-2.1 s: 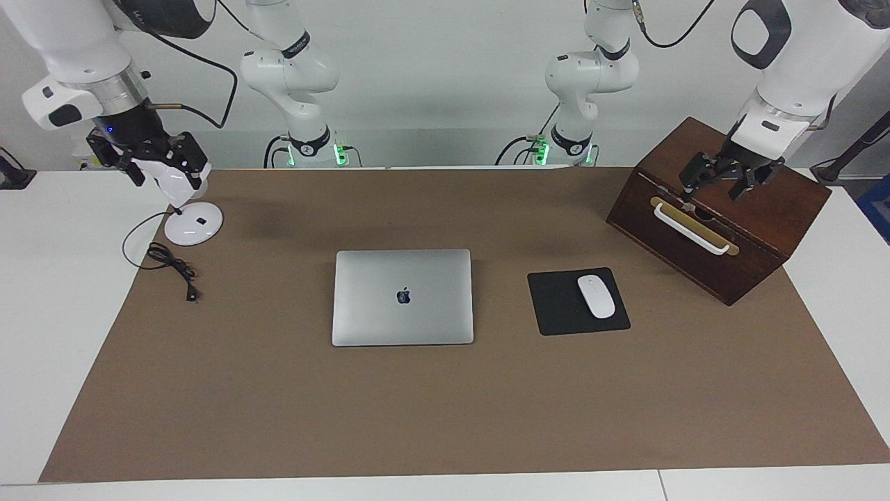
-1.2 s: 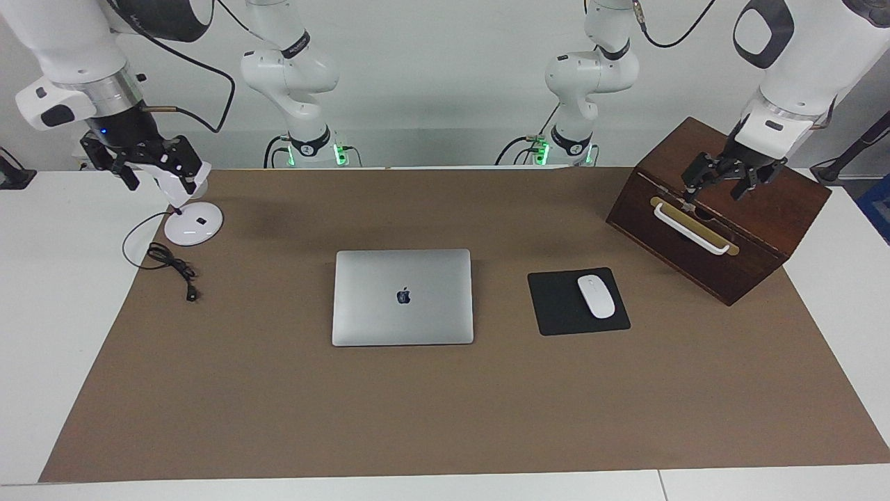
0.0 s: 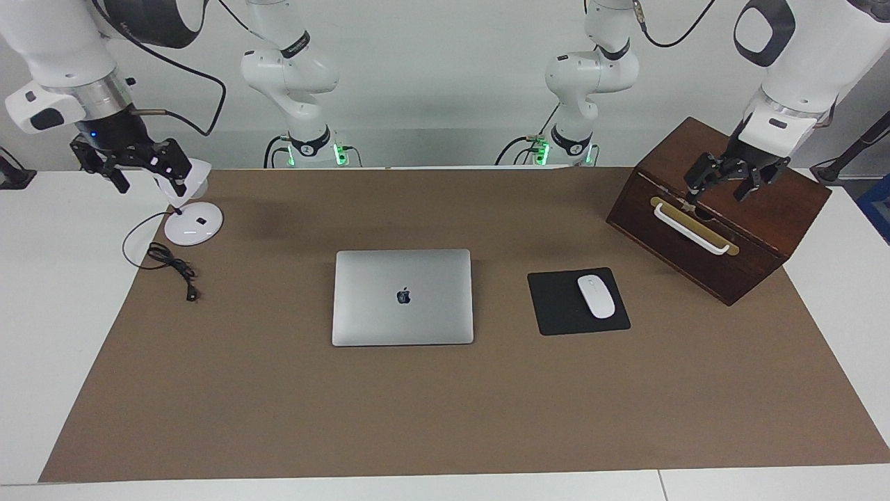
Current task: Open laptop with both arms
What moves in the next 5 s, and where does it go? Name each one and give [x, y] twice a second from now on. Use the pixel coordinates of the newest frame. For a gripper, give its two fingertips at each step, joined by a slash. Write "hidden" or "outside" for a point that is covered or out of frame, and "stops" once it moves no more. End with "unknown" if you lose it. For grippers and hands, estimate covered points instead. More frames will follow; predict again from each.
robot's left gripper: [693, 200]/[737, 196] [704, 204]/[721, 203] [714, 207]/[714, 207] [700, 218]/[700, 218] [674, 231]/[674, 231] [648, 239]/[648, 239] [614, 244]/[614, 244] [566, 247]/[567, 247] [535, 250]/[536, 250] [509, 250]/[510, 250] [488, 248]/[488, 248]
robot's right gripper: [126, 189]/[179, 193] [126, 189]/[179, 193] [127, 189]/[180, 193] [124, 192]/[178, 196] [125, 192]/[179, 196] [125, 192]/[179, 196] [124, 193]/[178, 197] [120, 196]/[174, 201] [132, 227]/[181, 230] [207, 279]/[244, 283] [300, 292]/[317, 295]

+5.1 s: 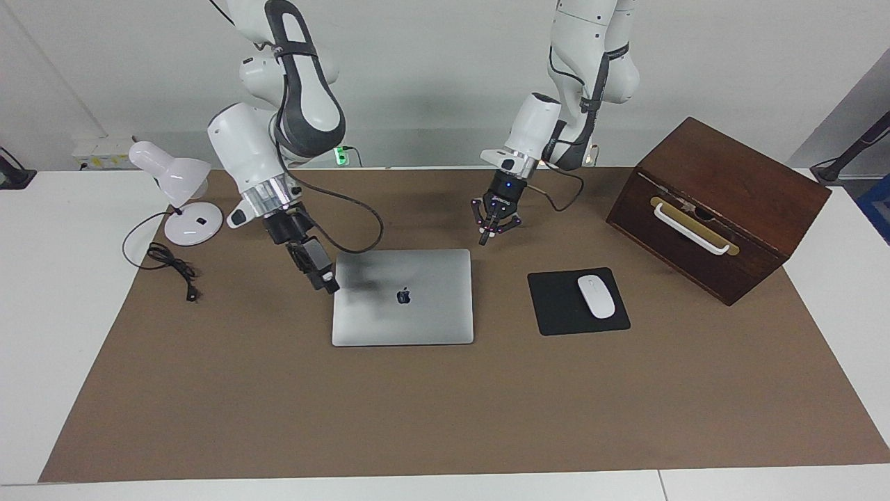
robot's left gripper: [482, 246]/[483, 246] [468, 246]/[468, 246] [462, 260]/[463, 260] [462, 269]/[462, 269] [465, 274]/[466, 274] stops
robot's right gripper: [319, 289]/[333, 292] [349, 270]/[358, 275] [382, 245]/[385, 251] [390, 232]/[387, 241] [397, 227]/[395, 237] [386, 236]/[384, 247] [377, 242]/[374, 253] [364, 252]/[363, 263] [367, 255]/[366, 266] [375, 260]/[374, 269] [369, 270]/[363, 276]

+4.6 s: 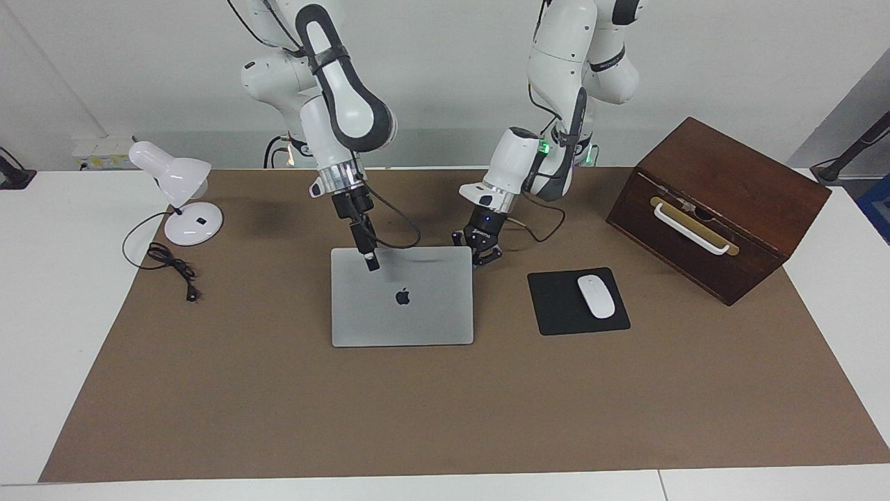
robot's right gripper: [376, 261]/[375, 270] [366, 271]/[361, 277] [360, 277]/[352, 281] [350, 285]/[337, 286] [337, 302]/[324, 306] [323, 312]/[308, 315] [319, 320]/[305, 325] [316, 326]/[300, 329] [310, 332]/[300, 334] [391, 291]/[399, 286] [388, 275]/[400, 264]

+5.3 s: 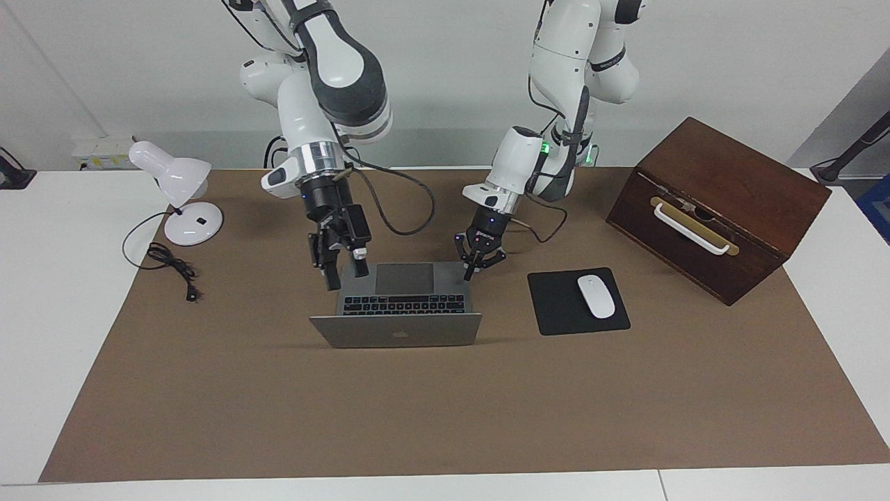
robot's left gripper: [467, 281]/[467, 281] [475, 277]/[475, 277] [489, 265]/[489, 265] [517, 252]/[520, 252] [558, 224]/[588, 229] [597, 204]/[640, 208] [657, 197]/[698, 195] [673, 188]/[715, 186] [695, 173]/[738, 170] [688, 185]/[731, 182] [687, 189]/[731, 185]
robot's right gripper: [337, 289]/[362, 277] [234, 308]/[282, 302] [191, 309]/[251, 308] [191, 308]/[252, 307] [190, 307]/[250, 306] [186, 307]/[246, 308] [185, 306]/[247, 306] [196, 318]/[257, 313] [215, 331]/[272, 315] [235, 335]/[286, 314] [239, 327]/[290, 311]

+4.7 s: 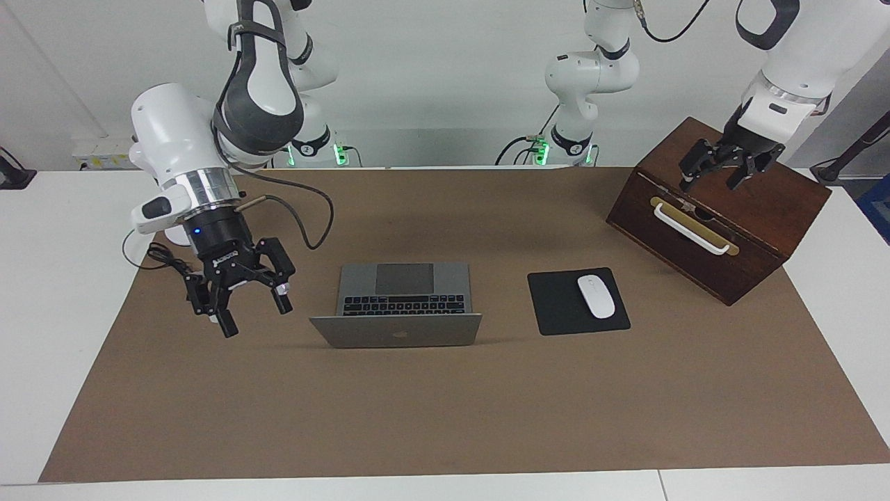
robot's right gripper: [234, 335]/[285, 314] [245, 321]/[295, 307] [236, 282]/[283, 279] [230, 260]/[275, 265] [205, 231]/[249, 240] [215, 198]/[253, 213] [188, 171]/[236, 179] [176, 172]/[228, 178] stops

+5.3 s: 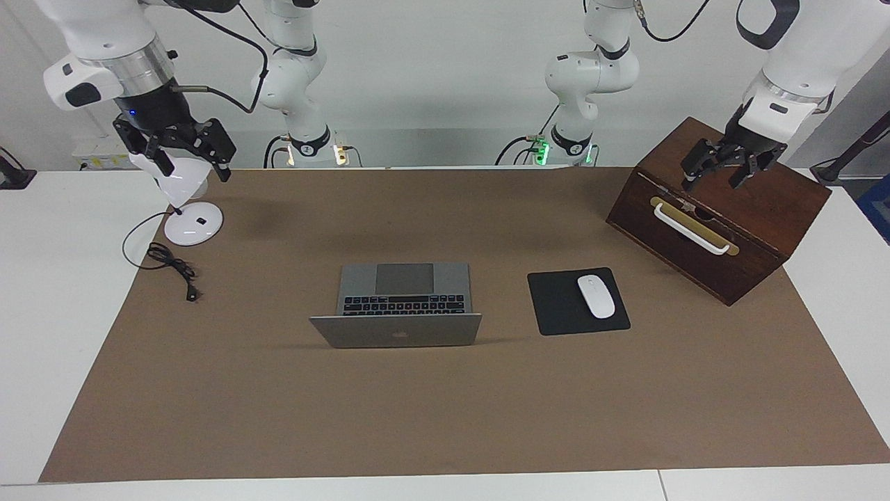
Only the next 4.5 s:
robot's right gripper: [166, 174]/[220, 178] [160, 175]/[213, 175] [158, 175]/[211, 174] [157, 175]/[211, 175] [152, 183]/[205, 182] [141, 179]/[196, 178] [138, 174]/[192, 176] [146, 167]/[196, 172] [162, 177]/[209, 182] [164, 185]/[210, 191]

